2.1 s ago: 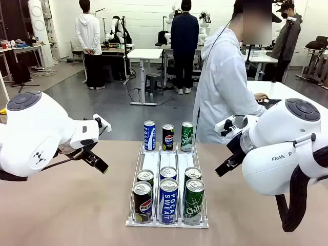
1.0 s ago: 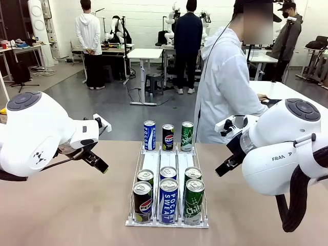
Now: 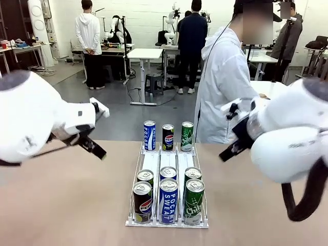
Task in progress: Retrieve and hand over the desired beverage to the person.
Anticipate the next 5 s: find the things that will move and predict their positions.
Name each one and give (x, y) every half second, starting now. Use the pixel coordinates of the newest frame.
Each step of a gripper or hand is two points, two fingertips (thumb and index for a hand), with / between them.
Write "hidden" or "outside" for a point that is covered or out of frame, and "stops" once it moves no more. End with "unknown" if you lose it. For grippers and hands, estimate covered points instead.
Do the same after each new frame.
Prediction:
black serving tray: hidden (281, 109) (280, 108) (269, 102) (259, 103) (250, 103) (237, 102) (211, 101) (185, 103) (172, 105) (167, 101)
hand on the left: outside (296, 117)/(298, 123) (294, 117)/(296, 122) (284, 106)/(286, 111) (266, 106)/(267, 112) (242, 104)/(244, 110) (213, 100)/(213, 106) (182, 96)/(182, 103) (154, 95)/(152, 102) (139, 94)/(137, 102) (130, 91)/(128, 99)
hand on the right: (264, 97)/(269, 99) outside outside (252, 92)/(258, 91) (249, 92)/(256, 92) (254, 94)/(260, 95) (252, 96)/(258, 98) (233, 97)/(238, 100) (213, 100)/(217, 105) (208, 103)/(210, 109) (206, 98)/(208, 105)
robot's left gripper: (104, 156)/(87, 144) (96, 107)/(76, 95) (97, 107)/(77, 95) (33, 69)/(33, 74) (8, 71)/(9, 81) (6, 67)/(6, 77) stops
robot's right gripper: (241, 146)/(223, 157) (275, 102)/(253, 114) (276, 101)/(254, 113) (327, 91)/(321, 85) outside outside stops

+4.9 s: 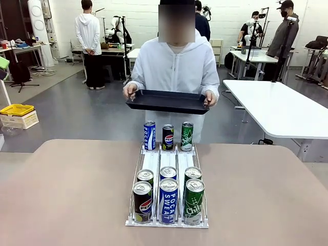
black serving tray: (169, 101) (161, 101) (159, 103) (164, 101) (168, 102) stops
black Pepsi can: (168, 137) (168, 137) (168, 137) (168, 137) (168, 137) (168, 137) (168, 136) (169, 114) (172, 83) (170, 88) (168, 122)
hand on the left: (132, 91)/(131, 98) (121, 94)/(119, 102) (118, 95)/(116, 103) (127, 94)/(123, 103) (133, 95)/(129, 102) stops
hand on the right: (208, 98)/(209, 106) (200, 96)/(203, 103) (199, 96)/(202, 103) (202, 95)/(204, 101) (206, 90)/(211, 94) (175, 114)/(182, 120) (167, 120)/(174, 127) (166, 99)/(174, 108) (170, 66)/(177, 74) (168, 71)/(176, 80) (165, 107)/(173, 116)

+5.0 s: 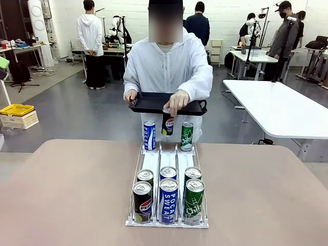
black Pepsi can: (168, 122) (169, 136) stops
hand on the right: (165, 107)/(173, 116) (169, 118)/(177, 126) (187, 101)/(194, 108) (204, 102)/(207, 110) (200, 102)/(201, 110) (199, 101)/(200, 109) (202, 99)/(203, 108) (206, 97)/(207, 106) stops
robot's left gripper: (7, 67)/(7, 78) (7, 67)/(7, 78) (61, 103)/(49, 104) (128, 159)/(100, 155) (139, 169)/(111, 167) (138, 167)/(109, 165) (144, 179)/(114, 178) (149, 189)/(117, 187) (154, 190)/(125, 187) (155, 190)/(126, 187) (154, 190)/(127, 188)

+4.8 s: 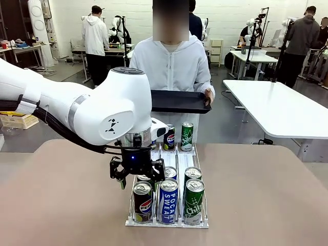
black serving tray: (173, 101) (174, 102) (174, 102) (175, 101) (172, 99) (170, 104) (169, 114) (167, 122) (166, 125) stops
black Pepsi can: (142, 202) (141, 202) (140, 202) (133, 176) (136, 134) (139, 120) (142, 112) (141, 113) (140, 113) (137, 112) (131, 106)
black Pepsi can: (146, 189) (145, 189) (145, 189) (144, 198) (143, 202) stops
hand on the left: outside outside outside outside (136, 94)/(132, 100) (130, 98)/(128, 104) (122, 101)/(123, 112) (124, 107)/(119, 122) (123, 110)/(117, 126) (122, 112)/(115, 127) (120, 110)/(116, 126)
hand on the right: (207, 95)/(209, 105) (208, 96)/(209, 105) (208, 96)/(210, 105) (209, 95)/(210, 104) (210, 92)/(212, 101) (214, 96)/(215, 108) (217, 104)/(217, 119) (215, 108)/(217, 126) (213, 109)/(217, 128) stops
robot's left gripper: (155, 189)/(126, 187) (144, 192)/(139, 192) (150, 192)/(132, 192) (147, 178)/(125, 175) (150, 122)/(126, 119) (149, 103)/(131, 102) (152, 103)/(133, 102) (151, 103)/(133, 102) (151, 103)/(133, 102) (147, 104)/(130, 102) (141, 98)/(125, 95)

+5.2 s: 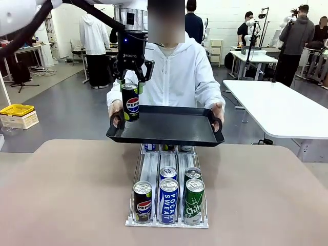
black serving tray: (166, 126) (166, 126) (166, 126) (166, 126) (167, 125) (167, 123) (166, 111) (166, 99) (169, 104) (171, 109) (172, 109)
black Pepsi can: (131, 102) (137, 105) (140, 110) (142, 116) (144, 117) (145, 115) (145, 104) (148, 92) (152, 98) (154, 104) (156, 103)
hand on the left: (119, 110)/(115, 125) (120, 109)/(116, 125) (119, 110)/(117, 125) (119, 112)/(118, 126) (119, 111)/(118, 125) (119, 109)/(119, 122) (121, 99)/(121, 112) (126, 89)/(127, 99) (132, 97)/(133, 105) (134, 101)/(135, 110) (134, 101)/(135, 109)
hand on the right: (214, 110)/(217, 129) (215, 110)/(217, 129) (215, 110)/(217, 129) (214, 110)/(217, 129) (214, 109)/(217, 128) (215, 107)/(217, 127) (212, 101)/(214, 114) (204, 92)/(207, 103) (206, 99)/(208, 108) (204, 104)/(207, 112) (206, 104)/(208, 112)
robot's left gripper: (140, 94)/(124, 92) (145, 97)/(131, 96) (150, 103)/(136, 102) (151, 109)/(137, 108) (153, 108)/(135, 106) (154, 106)/(133, 104) (144, 76)/(123, 72) (90, 85)/(72, 79) (78, 100)/(61, 96) stops

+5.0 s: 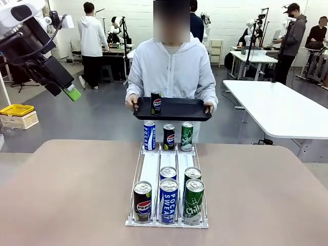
blue Pocari Sweat can: (150, 136) (150, 136) (150, 136) (150, 134) (149, 118) (150, 93) (151, 110) (151, 122) (150, 132) (150, 136) (150, 136)
hand on the left: (134, 101)/(135, 109) (143, 109)/(138, 116) (151, 118)/(141, 123) (156, 121)/(142, 126) (155, 105)/(142, 111) (157, 78)/(143, 83) (158, 95)/(144, 101) (152, 103)/(140, 112) (142, 107)/(131, 117) (132, 103)/(131, 112) (131, 105)/(130, 113)
robot's left gripper: (76, 99)/(60, 94) (48, 92)/(43, 94) (48, 91)/(44, 94) (48, 91)/(43, 94) (48, 91)/(43, 94) (48, 91)/(43, 94) (48, 92)/(43, 94) (48, 92)/(43, 94) (78, 111)/(71, 105) (152, 140)/(130, 131) (180, 143)/(151, 137)

